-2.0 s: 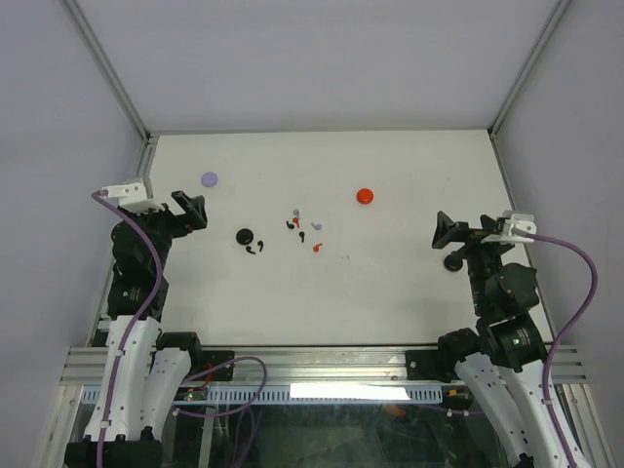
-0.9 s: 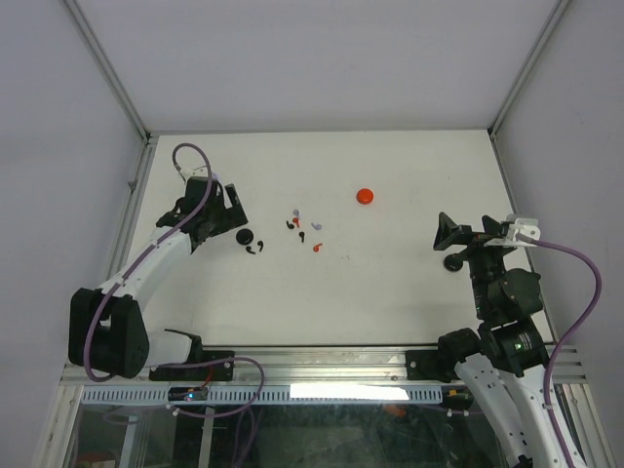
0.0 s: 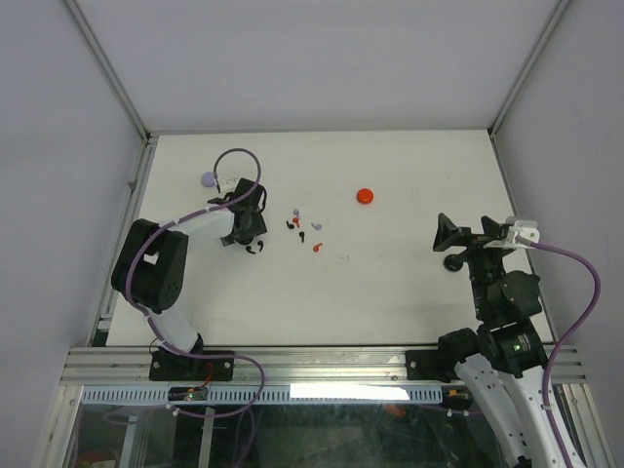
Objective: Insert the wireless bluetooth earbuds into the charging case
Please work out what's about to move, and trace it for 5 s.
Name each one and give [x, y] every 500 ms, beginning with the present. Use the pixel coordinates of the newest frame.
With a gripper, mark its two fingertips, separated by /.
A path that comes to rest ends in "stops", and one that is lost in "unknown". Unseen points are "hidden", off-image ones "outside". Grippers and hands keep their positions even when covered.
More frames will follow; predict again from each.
black round charging case: [244, 236] [244, 236] hidden [297, 194] [308, 193] [321, 193] [331, 193] [332, 193] [334, 194] [330, 202] [329, 204]
robot's left gripper: [234, 241]/[256, 233] [235, 239]/[251, 234] [251, 219]/[267, 214] [282, 197]/[299, 193] [305, 189]/[322, 186] [318, 193]/[334, 190] [326, 195]/[341, 192] [323, 195]/[341, 192] [303, 188]/[327, 196] [314, 197]/[323, 213] [317, 200]/[320, 212]
robot's right gripper: [440, 214]/[481, 216] [440, 214]/[481, 216] [419, 215]/[457, 212] [377, 219]/[406, 205] [332, 228]/[354, 205] [319, 210]/[340, 192] [326, 200]/[341, 190] [328, 199]/[333, 195] [331, 199]/[336, 195] [328, 209]/[331, 203] [325, 210]/[327, 205]

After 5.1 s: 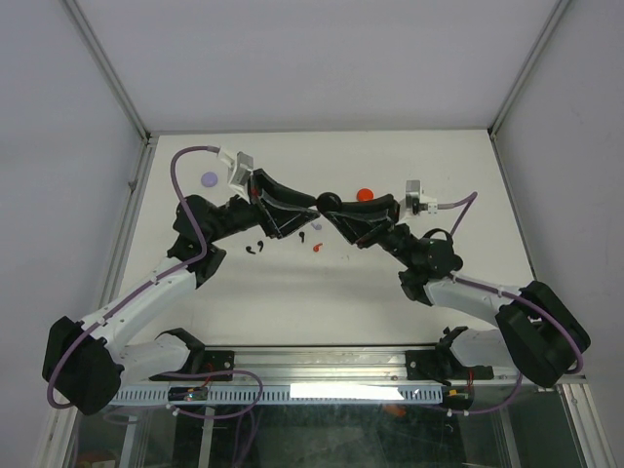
black round charging case: [329, 204] [324, 210] [321, 215] [316, 222] [314, 230] [315, 231] stops
robot's left gripper: [317, 200]/[320, 212] [319, 204]/[321, 214] [318, 211]/[319, 216] [312, 214]/[314, 220] [313, 224]/[314, 230] [314, 225]/[315, 231] [312, 220]/[315, 233] [311, 216]/[317, 237] [311, 217]/[317, 239] [308, 215]/[314, 235] [305, 210]/[314, 231]
robot's right gripper: [325, 211]/[327, 205] [320, 218]/[322, 211] [320, 225]/[322, 214] [318, 234]/[321, 212] [314, 238]/[315, 223] [313, 240]/[313, 233] [313, 242]/[313, 234] [313, 244]/[313, 236] stops

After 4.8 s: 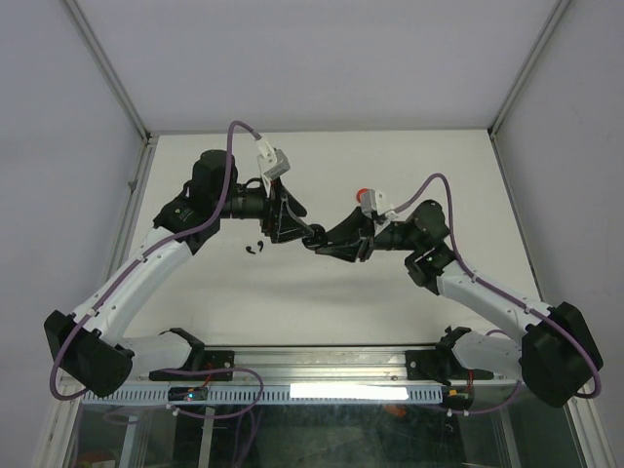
black round charging case: [314, 236] [319, 233] [327, 235] [329, 235] [330, 236] [330, 237] [330, 235] [330, 228] [327, 217] [323, 212] [320, 210]
black earbud: [260, 246] [260, 246] [260, 246] [260, 246] [260, 246] [260, 246] [263, 238] [275, 217] [292, 198] hidden hidden
robot's left gripper: [307, 212]/[314, 231] [286, 197]/[307, 219] [241, 220]/[276, 220] [247, 238]/[275, 237] [253, 241]/[267, 240] [258, 244]/[265, 243] [259, 244]/[264, 243] [274, 206]/[279, 205] [294, 188]/[297, 190] [310, 195]/[312, 198] [320, 201]/[322, 205]
robot's right gripper: [315, 249]/[315, 241] [319, 245]/[319, 237] [327, 246]/[329, 239] [328, 246]/[331, 239] [329, 247]/[331, 240] [329, 248]/[331, 241] [329, 248]/[331, 242] [329, 237]/[333, 230] [326, 227]/[329, 220] [315, 219]/[318, 211] [314, 219]/[316, 212]

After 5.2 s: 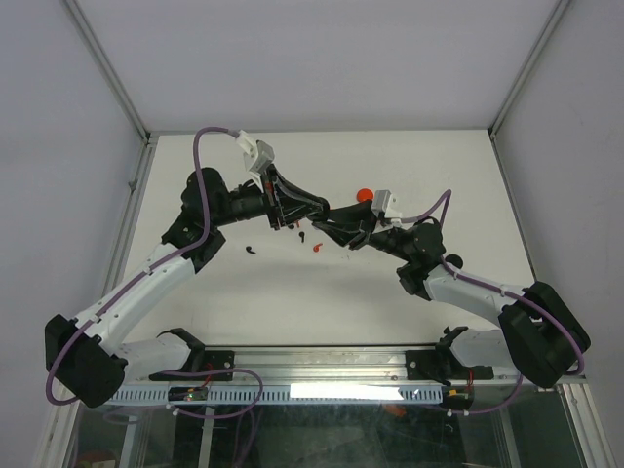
robot's left gripper: [321, 201]/[323, 205] [322, 202]/[324, 206] [319, 202]/[321, 206] [318, 202]/[323, 211] [314, 200]/[322, 212] [307, 194]/[319, 205] [310, 198]/[320, 207] [310, 206]/[319, 214] [315, 205]/[324, 213] [319, 204]/[328, 213] [321, 208]/[330, 220]

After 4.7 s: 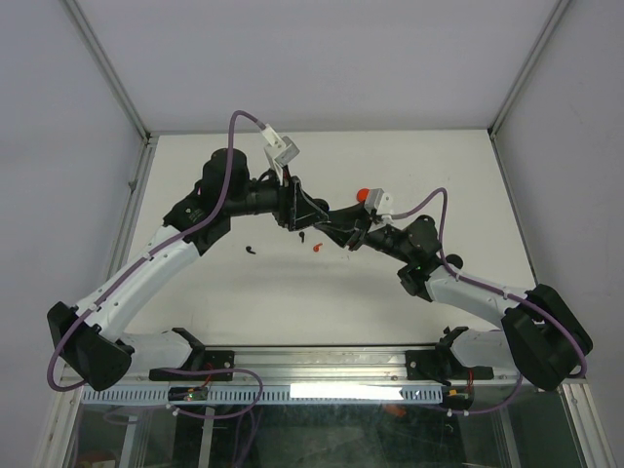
black round charging case: [318, 210] [320, 210] [326, 213] [330, 218] [329, 220] [329, 221] [329, 222] [328, 221] [327, 218] [327, 215] hidden
black earbud: [251, 250] [251, 250] [251, 250] [251, 250] [251, 250] [251, 250] [251, 250] [257, 240] [274, 218] [297, 207] hidden
robot's left gripper: [320, 206]/[329, 217] [317, 205]/[328, 219] [274, 215]/[297, 218] [247, 242]/[270, 238] [236, 253]/[251, 251] [242, 249]/[252, 247] [246, 250]/[252, 249] [251, 245]/[255, 244] [269, 210]/[274, 210] [294, 197]/[299, 199] [315, 204]/[319, 207]
robot's right gripper: [314, 222]/[317, 215] [315, 220]/[318, 213] [323, 224]/[327, 218] [326, 228]/[330, 222] [327, 230]/[330, 224] [326, 231]/[330, 225] [326, 232]/[329, 225] [325, 233]/[328, 226] [324, 229]/[328, 222] [323, 224]/[327, 217] [323, 224]/[327, 217]

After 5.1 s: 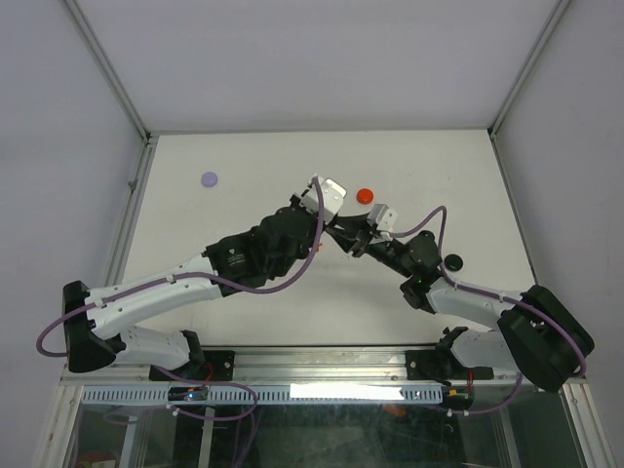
black round charging case: hidden hidden hidden hidden hidden [328, 214] [325, 216] [320, 219] [318, 225] [325, 227] [360, 214]
robot's left gripper: [316, 205]/[321, 208] [319, 205]/[324, 208] [322, 208]/[327, 212] [322, 209]/[329, 215] [328, 214]/[337, 221] [312, 202]/[331, 213] [288, 186]/[313, 194] [303, 198]/[323, 208] [319, 211]/[330, 224] [314, 206]/[324, 223] [250, 185]/[285, 189]
robot's right gripper: [323, 224]/[327, 217] [323, 223]/[327, 217] [324, 223]/[327, 217] [323, 224]/[327, 218] [323, 224]/[327, 217] [324, 223]/[327, 217] [322, 225]/[325, 218] [315, 228]/[317, 220] [314, 230]/[316, 223] [316, 234]/[318, 228] [341, 219]/[346, 216]

